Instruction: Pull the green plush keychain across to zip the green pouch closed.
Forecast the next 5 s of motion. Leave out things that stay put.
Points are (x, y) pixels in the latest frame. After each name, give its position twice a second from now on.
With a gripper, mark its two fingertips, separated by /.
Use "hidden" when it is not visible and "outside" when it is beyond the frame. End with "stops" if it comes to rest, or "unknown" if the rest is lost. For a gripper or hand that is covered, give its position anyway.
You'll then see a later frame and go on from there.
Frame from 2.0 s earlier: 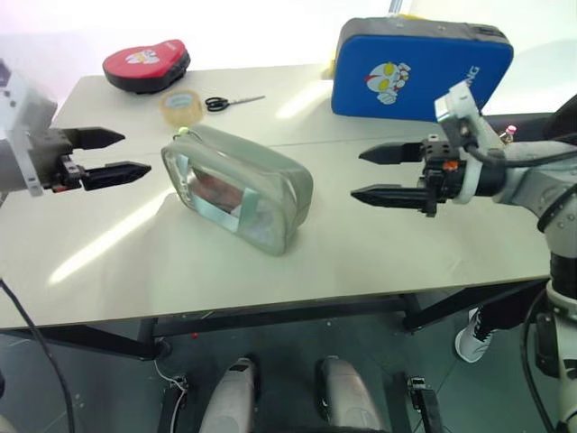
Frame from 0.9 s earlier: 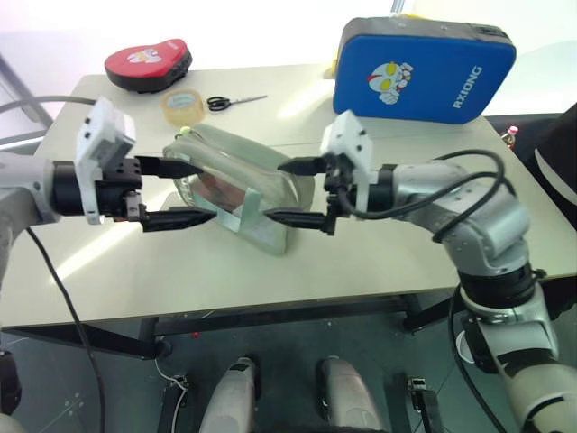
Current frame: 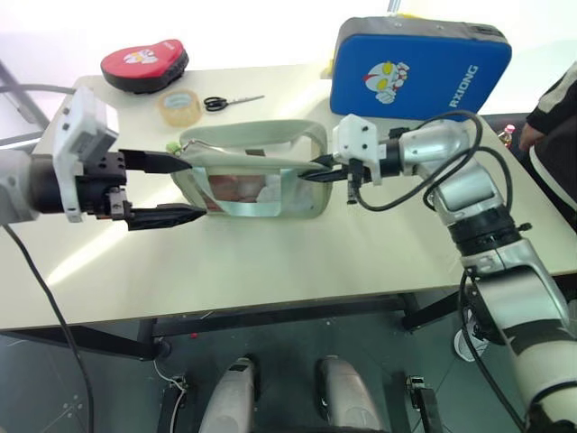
green plush keychain: (176, 151) (188, 150) (188, 150) (187, 150) (186, 150) (185, 154) (185, 156) (187, 154) (170, 138) (228, 115) (250, 149)
left gripper: (193, 166)/(207, 211) (191, 168)/(207, 211) (147, 159)/(173, 188) (151, 149)/(179, 174) (152, 143)/(179, 159) (164, 152)/(187, 163) (176, 160)/(194, 166) (189, 159)/(193, 162) (172, 136)/(175, 142) (232, 116)/(234, 122) (227, 102)/(245, 133)
right gripper: (307, 162)/(298, 176) (310, 152)/(307, 184) (331, 132)/(322, 178) (327, 153)/(322, 174) (325, 164)/(322, 171) (328, 160)/(325, 168) (331, 158)/(327, 165) (330, 158)/(326, 165) stops

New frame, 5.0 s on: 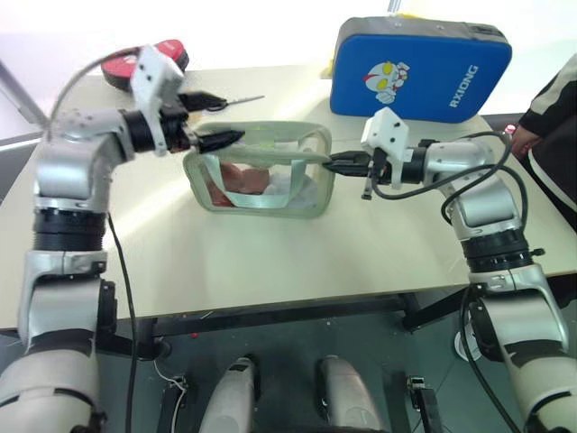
green pouch with clear window: (260, 169) (261, 169) (260, 169) (260, 169) (259, 173) (257, 176) (253, 178) stops
green plush keychain: (250, 149) (244, 173) (243, 173) (242, 174) (239, 177) (237, 180) (232, 182) (232, 182) (234, 183) (234, 180) (232, 175)
left gripper: (227, 102)/(245, 133) (173, 158)/(197, 187) (180, 145)/(204, 174) (182, 129)/(207, 156) (188, 149)/(203, 167) (193, 169)/(200, 178) (194, 182)/(195, 185) (194, 180)/(195, 183) (196, 179)/(197, 182) (197, 179)/(198, 182) (194, 183)/(194, 187)
right gripper: (325, 158)/(322, 165) (327, 157)/(324, 164) (326, 158)/(323, 165) (326, 157)/(322, 167) (329, 156)/(323, 176) (331, 154)/(325, 185) (330, 141)/(325, 179) (296, 115)/(290, 156) (279, 155)/(281, 163) (262, 158)/(268, 170) (235, 153)/(245, 188)

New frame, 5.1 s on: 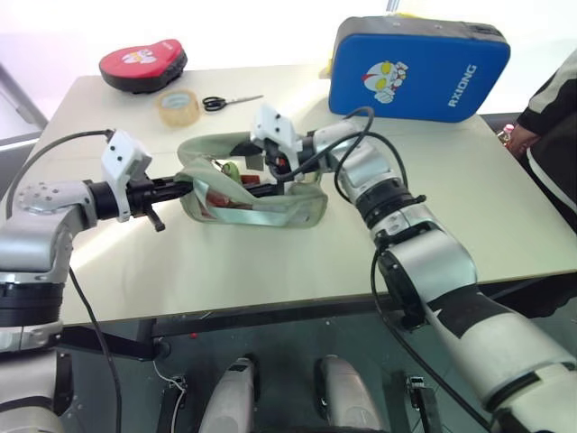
green pouch with clear window: (252, 180) (249, 181) (252, 180) (259, 177) (263, 174) (263, 174) (266, 173) (269, 172) (269, 168) (266, 161) (266, 159)
green plush keychain: (232, 174) (230, 177) (228, 171) (261, 162) (281, 149) (313, 137) (341, 137) (351, 138) (350, 125) (339, 110) (340, 112)
left gripper: (193, 184)/(194, 188) (191, 184)/(192, 188) (195, 181)/(196, 185) (201, 183)/(202, 186) (204, 179)/(205, 182) (205, 183)/(206, 185) (210, 185)/(211, 188) (213, 186)/(214, 188) stops
right gripper: (230, 152)/(241, 191) (215, 161)/(231, 203) (223, 173)/(232, 184) (251, 149)/(254, 155) (271, 134)/(273, 140) (311, 126)/(314, 131) (342, 126)/(346, 131) (351, 127)/(354, 133) (348, 111)/(352, 118) (335, 100)/(341, 108) (335, 100)/(341, 107)

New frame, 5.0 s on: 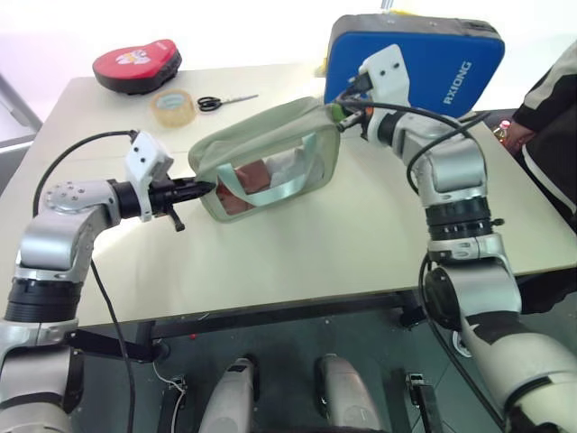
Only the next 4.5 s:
green pouch with clear window: (266, 159) (258, 166) (254, 162) (271, 164) (275, 164) (273, 174) (273, 180) (274, 185) (278, 188) (279, 188)
green plush keychain: (340, 112) (318, 121) (309, 112) (353, 101) (366, 90) (351, 143) (347, 173) (348, 191) (357, 204) (356, 207)
left gripper: (215, 184)/(216, 187) (212, 188)/(213, 191) (212, 190)/(213, 193) (217, 189)/(218, 192) (220, 190)/(221, 193) (220, 196)/(221, 199) (223, 198)/(224, 201) (224, 200)/(225, 203) (222, 198)/(222, 201) (214, 189)/(220, 200)
right gripper: (335, 100)/(341, 107) (304, 113)/(305, 119) (297, 102)/(299, 109) (345, 99)/(348, 106) (359, 95)/(361, 103) (350, 138)/(352, 145) (342, 170)/(344, 177) (343, 184)/(345, 191) (356, 176)/(354, 191) (377, 138)/(359, 175)

